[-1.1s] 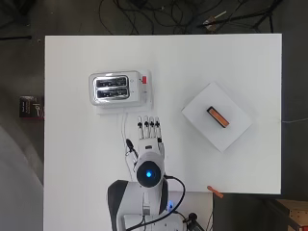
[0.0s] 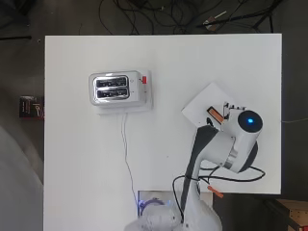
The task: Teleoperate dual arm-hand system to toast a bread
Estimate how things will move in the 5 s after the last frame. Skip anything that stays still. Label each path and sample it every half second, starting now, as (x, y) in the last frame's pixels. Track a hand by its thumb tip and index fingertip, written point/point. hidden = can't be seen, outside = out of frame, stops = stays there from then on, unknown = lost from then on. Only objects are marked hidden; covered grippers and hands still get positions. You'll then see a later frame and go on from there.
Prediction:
slice of bread: (218, 117) (219, 116) (208, 113) (149, 106) (90, 98) (104, 85) (106, 82) (109, 82) (112, 81) stops
five-fingered robot hand: (208, 118)/(226, 103) (215, 119)/(226, 107) (209, 118)/(213, 109) (153, 110)/(152, 101) (96, 101)/(91, 93) (109, 88)/(106, 80) (111, 86)/(109, 78) (111, 86)/(102, 72) (117, 85)/(109, 67) (128, 84)/(126, 65) (138, 82)/(144, 63)

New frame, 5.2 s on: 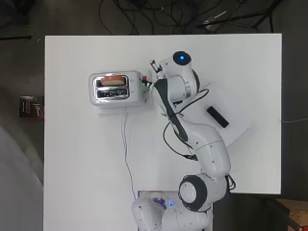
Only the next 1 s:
five-fingered robot hand: (142, 81)/(151, 62) (137, 78)/(146, 58) (132, 76)/(142, 55)

